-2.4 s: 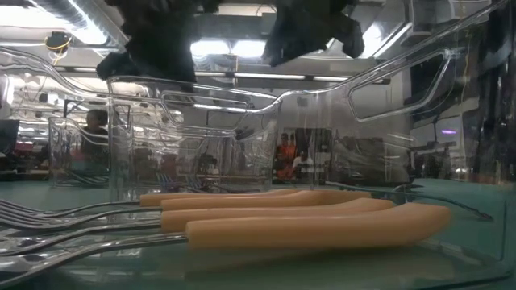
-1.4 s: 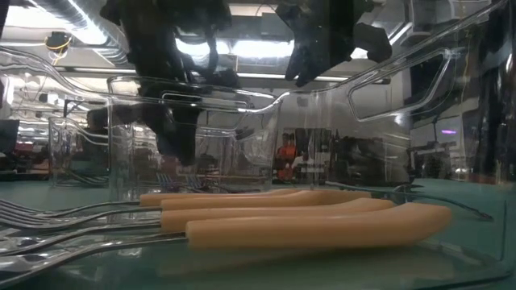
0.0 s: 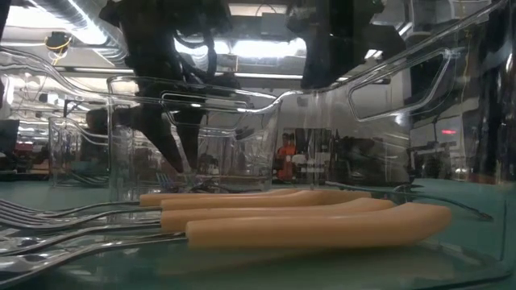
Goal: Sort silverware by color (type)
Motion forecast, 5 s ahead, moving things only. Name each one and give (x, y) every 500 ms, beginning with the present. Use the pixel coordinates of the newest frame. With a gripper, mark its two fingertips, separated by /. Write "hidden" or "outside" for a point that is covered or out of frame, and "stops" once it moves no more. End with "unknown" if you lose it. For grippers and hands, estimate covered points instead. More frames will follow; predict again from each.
iridescent metal fork: (419, 197) (419, 197) (419, 197) (419, 197) (419, 197) (419, 197) (419, 197) (419, 197) (412, 167) (399, 118) (358, 80)
robot's left gripper: (184, 169)/(195, 167) (181, 166)/(190, 163) (196, 149)/(203, 148) (212, 138)/(218, 137) (210, 134)/(215, 134) (209, 134)/(214, 134) (209, 134)/(215, 134) (209, 134)/(215, 134) (210, 111)/(214, 110) (210, 60)/(213, 56) (220, 19)/(222, 9)
robot's right gripper: (312, 94)/(303, 91) (333, 103)/(327, 102) (362, 106)/(358, 107) (426, 112)/(423, 115) (444, 164)/(442, 165) (427, 181)/(425, 181) (430, 210)/(428, 207) (435, 221)/(433, 219) (434, 213)/(433, 213) (415, 133)/(415, 133) (328, 46)/(328, 46)

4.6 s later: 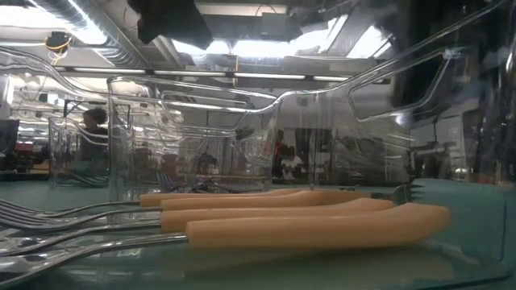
iridescent metal fork: (397, 108) (349, 73) (301, 39) (259, 11) (253, 9) (252, 9) (252, 12) (252, 19) (251, 28) (245, 39) (219, 56)
robot's left gripper: (209, 51)/(212, 46) (225, 10)/outside (231, 5)/outside (231, 7)/outside (232, 5)/outside (230, 3)/outside (232, 30)/(236, 20) (235, 24)/(235, 23) (236, 23)/(236, 23) (237, 29)/(238, 29) (229, 47)/(229, 47)
robot's right gripper: (399, 110)/(399, 110) (315, 44)/(315, 44) (260, 25)/(260, 25) (238, 11)/(238, 11) (235, 11)/(235, 11) (235, 10)/(235, 10) (236, 12)/(236, 12) (236, 12)/(236, 12) (240, 17)/(232, 6) (275, 49)/(266, 41) (308, 49)/(299, 43)

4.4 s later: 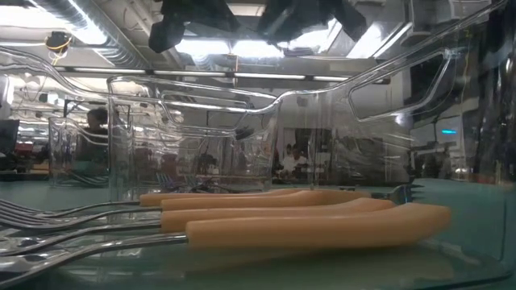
iridescent metal fork: (250, 35) (224, 52) (198, 69) (177, 90) (179, 124) (184, 145) (191, 169) (198, 186) stops
robot's left gripper: (237, 27)/(237, 27) (234, 41)/(234, 41) (204, 59)/(204, 59) (179, 85)/(179, 85) (180, 121)/(180, 121) (173, 145)/(173, 145) (171, 147)/(174, 146) (166, 149)/(179, 144) (171, 136)/(183, 131) (191, 96)/(201, 88) (212, 80)/(219, 70)
robot's right gripper: (267, 45)/(258, 36) (298, 48)/(290, 41) (326, 58)/(318, 52) (337, 60)/(326, 57) (336, 59)/(325, 56) (335, 58)/(324, 55) (335, 58)/(324, 55) (338, 60)/(327, 56) (353, 67)/(341, 64) (343, 76)/(333, 74) (341, 84)/(333, 84)

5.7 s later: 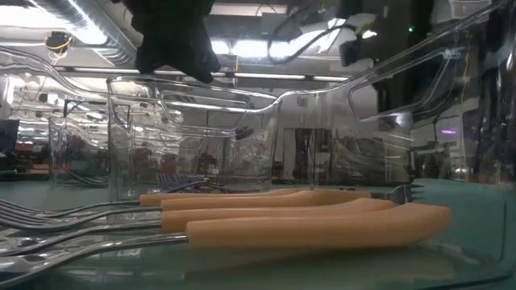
robot's right gripper: (385, 129)/(382, 127) (377, 153)/(384, 153) (347, 158)/(356, 161) (341, 185)/(350, 187) (338, 194)/(348, 196) (339, 196)/(349, 198) (335, 195)/(345, 198) (334, 198)/(340, 199) (329, 193)/(329, 193) (330, 191)/(330, 191) (329, 184)/(329, 184)

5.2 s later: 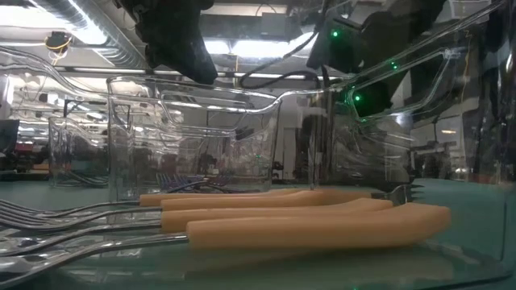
dark metal fork: (359, 182) (312, 145) (290, 120) (271, 104) (247, 67) (238, 31) (238, 7) (243, 3) (249, 1) hidden hidden
robot's left gripper: (212, 84)/(215, 79) (208, 56)/(211, 49) (199, 8)/outside (207, 17)/(211, 8) (213, 35)/(217, 26) (209, 22)/(214, 9) outside outside outside outside outside
robot's right gripper: (325, 173)/(325, 173) (297, 143)/(297, 143) (277, 118)/(277, 118) (257, 106)/(257, 106) (233, 66)/(233, 66) outside outside outside outside outside outside

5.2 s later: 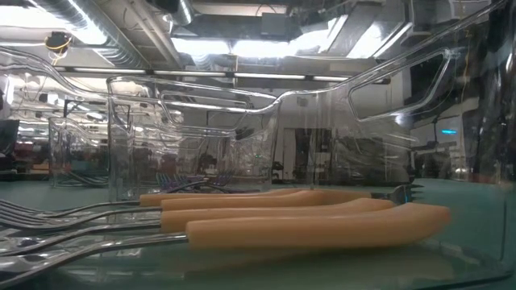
dark metal fork: hidden hidden hidden hidden hidden hidden hidden hidden (166, 110) (154, 138) (141, 141)
robot's left gripper: outside outside outside outside outside outside (237, 4)/(238, 4) (193, 81)/(193, 81) (174, 113)/(174, 113) (158, 145)/(158, 145) (144, 145)/(144, 145)
robot's right gripper: outside outside outside outside outside outside outside (234, 28)/(233, 16) (279, 45)/(277, 36) (358, 70)/(355, 65) (374, 104)/(370, 98)

